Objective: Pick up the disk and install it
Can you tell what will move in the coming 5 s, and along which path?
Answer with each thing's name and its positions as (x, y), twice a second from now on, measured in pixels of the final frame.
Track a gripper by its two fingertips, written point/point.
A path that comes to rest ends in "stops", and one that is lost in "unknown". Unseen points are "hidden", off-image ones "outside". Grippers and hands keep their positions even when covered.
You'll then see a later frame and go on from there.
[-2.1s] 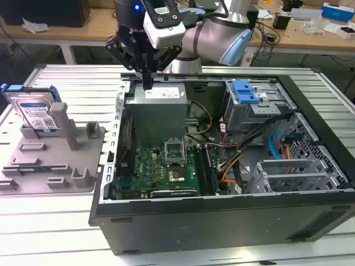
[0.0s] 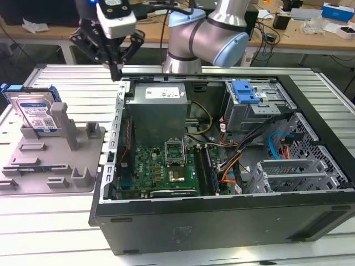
gripper: (118, 78)/(117, 78) (108, 76)/(107, 76) (98, 74)/(98, 74) (87, 72)/(87, 72) (76, 70)/(76, 70) (64, 69)/(63, 69) (50, 69)/(49, 69) (37, 69)/(36, 69) (27, 69)/(27, 69) stops

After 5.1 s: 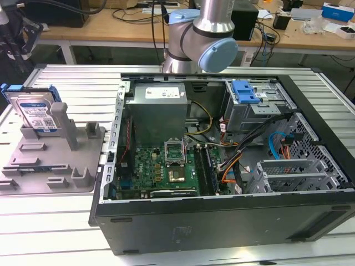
gripper: (27, 69)/(27, 69) (27, 69)/(27, 69) (26, 69)/(26, 69) (26, 69)/(26, 69) (25, 70)/(25, 70) (25, 70)/(25, 70) (29, 69)/(20, 72) (33, 67)/(14, 74) stops

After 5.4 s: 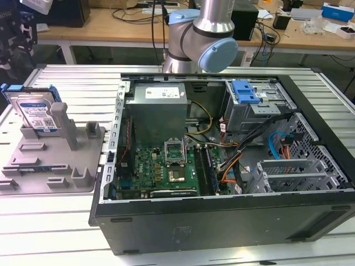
gripper: (29, 68)/(16, 77) (28, 68)/(16, 78) (27, 68)/(17, 78) (27, 69)/(17, 79) (30, 69)/(20, 79) (25, 70)/(16, 80) (23, 70)/(14, 80) (18, 70)/(9, 81) (18, 72)/(10, 82) (19, 75)/(12, 85) (20, 77)/(13, 87)

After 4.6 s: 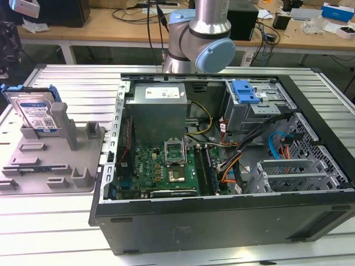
gripper: (20, 75)/(12, 86) (20, 78)/(13, 88) (20, 81)/(13, 91) (21, 83)/(15, 93) (22, 85)/(15, 95) (22, 87)/(16, 98) (23, 89)/(16, 100) stops

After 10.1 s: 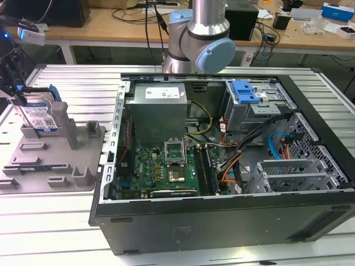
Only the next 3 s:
hard disk in blue caddy: (37, 110) (36, 109) (34, 105) (31, 98) (27, 89) (22, 79) (20, 73)
gripper: (25, 97)/(21, 105) (24, 96)/(20, 104) (22, 92)/(18, 100) (17, 83)/(12, 90) (11, 72)/(6, 80) (5, 60)/outside outside

